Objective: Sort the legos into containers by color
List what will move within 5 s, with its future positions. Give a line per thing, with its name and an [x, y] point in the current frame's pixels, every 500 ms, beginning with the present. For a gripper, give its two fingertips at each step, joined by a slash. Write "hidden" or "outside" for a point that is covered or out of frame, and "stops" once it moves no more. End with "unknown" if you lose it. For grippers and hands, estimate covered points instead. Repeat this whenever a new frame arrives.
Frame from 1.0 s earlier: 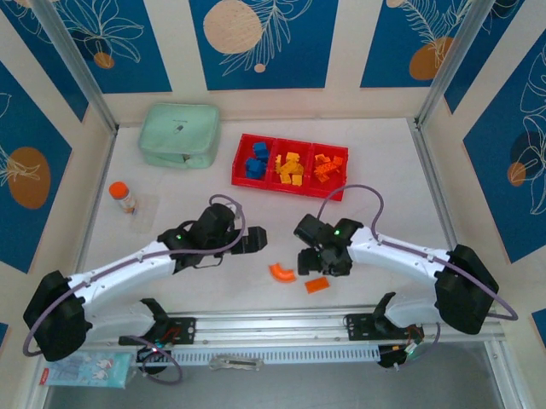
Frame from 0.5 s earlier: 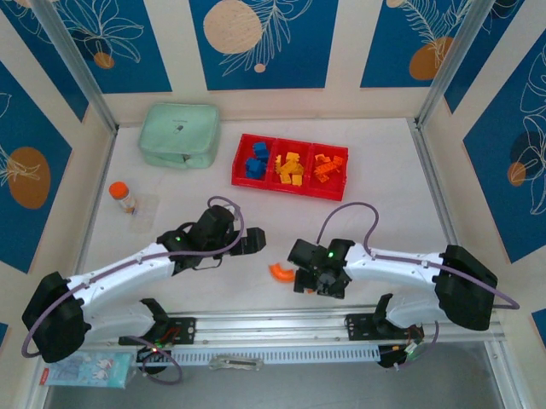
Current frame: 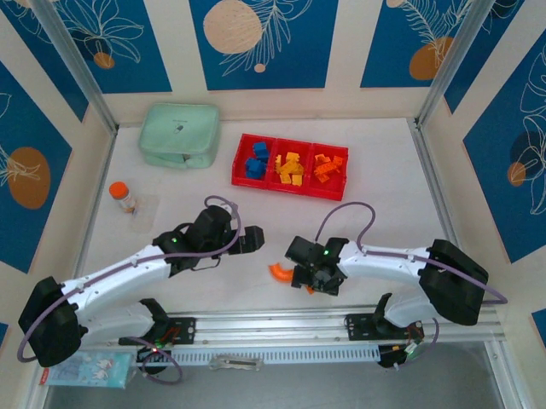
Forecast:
orange rectangular lego brick: [317, 285] [317, 285] [317, 284] [317, 283] hidden hidden hidden hidden [332, 184] stops
robot's left gripper: [234, 240]/[261, 237] [231, 241]/[258, 238] [231, 242]/[258, 238] [233, 240]/[260, 237] [241, 219]/[269, 216] [240, 207]/[267, 202] [239, 205]/[266, 200] [232, 212]/[259, 207] [217, 233]/[244, 228] [213, 237]/[239, 231] [211, 238]/[238, 231]
robot's right gripper: [302, 282]/[326, 287] [306, 280]/[325, 282] [312, 282]/[324, 283] [314, 271]/[323, 272] [318, 209]/[328, 211] [322, 165]/[331, 166] [315, 158]/[334, 161] [294, 196]/[316, 194] [284, 262]/[307, 250] [280, 284]/[301, 266] [277, 273]/[294, 258]

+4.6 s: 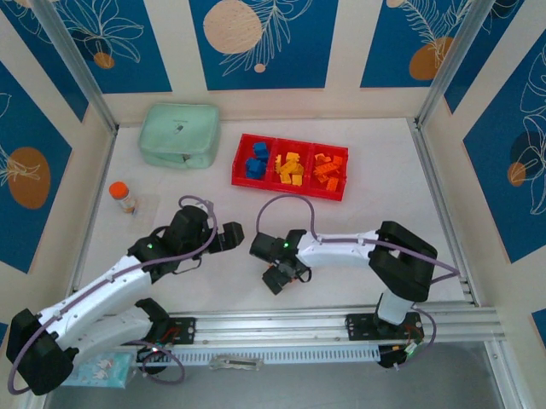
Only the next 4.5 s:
orange curved lego piece: [282, 274] [284, 274] [286, 273] [289, 265] [309, 213] [330, 178] [335, 175] stops
robot's left gripper: [212, 238]/[239, 231] [210, 238]/[237, 231] [210, 238]/[237, 231] [210, 238]/[237, 231] [214, 228]/[242, 222] [224, 210]/[252, 204] [216, 204]/[243, 198] [151, 213]/[183, 206] [153, 207]/[183, 205] [159, 195]/[189, 195]
robot's right gripper: [279, 282]/[300, 264] [278, 273]/[293, 259] [279, 273]/[289, 264] [281, 268]/[289, 262] [298, 206]/[308, 204] [320, 157]/[332, 158] [319, 156]/[347, 158] [364, 204]/[395, 212] [357, 191]/[385, 195] [348, 191]/[375, 192]

